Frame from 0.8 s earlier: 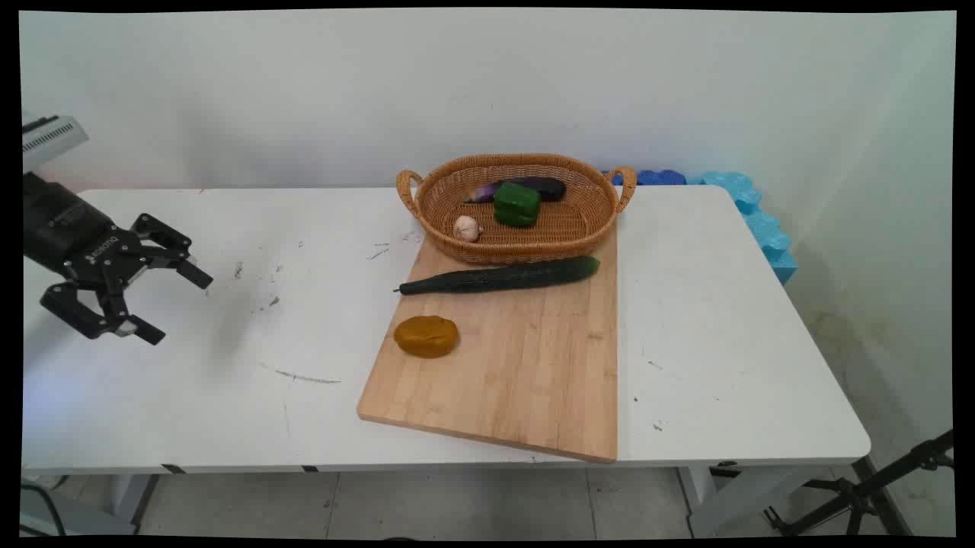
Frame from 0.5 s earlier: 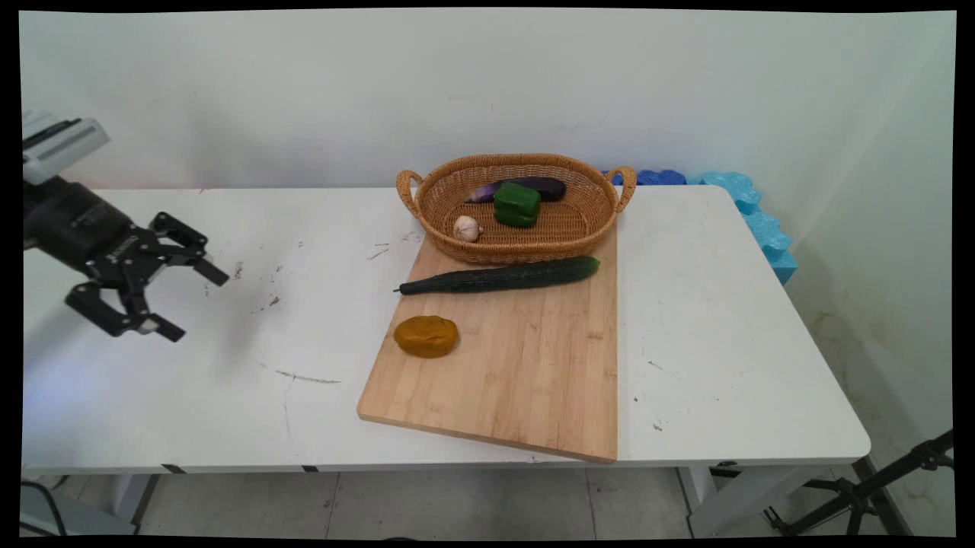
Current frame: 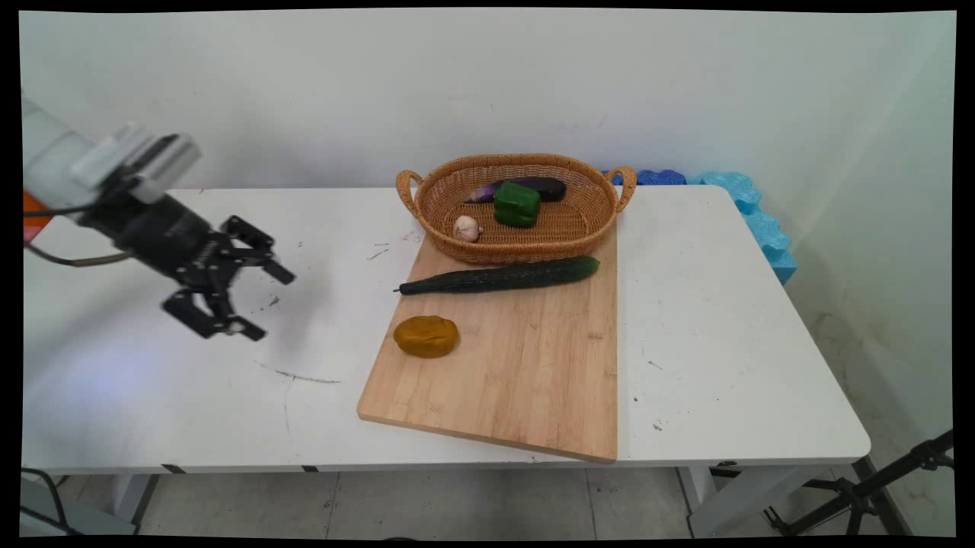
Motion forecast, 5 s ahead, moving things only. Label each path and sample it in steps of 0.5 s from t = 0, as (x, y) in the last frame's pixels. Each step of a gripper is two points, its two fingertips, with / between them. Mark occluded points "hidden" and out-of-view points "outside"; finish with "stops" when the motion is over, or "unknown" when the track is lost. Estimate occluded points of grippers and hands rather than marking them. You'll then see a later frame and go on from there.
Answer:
yellow-brown potato: (427, 336) (427, 336) (427, 336) (427, 336) (426, 337) (428, 335) (440, 318) (464, 271) (481, 225) (489, 199) (493, 199)
black two-finger gripper: (291, 279)/(261, 335) (354, 284)/(340, 339) (399, 296)/(398, 350) (424, 307)/(430, 359) (434, 316)/(442, 360) (438, 321)/(446, 353) (451, 304)/(462, 335) (475, 257)/(484, 286) (493, 213)/(502, 240) (501, 189)/(509, 215) (503, 189)/(511, 215)

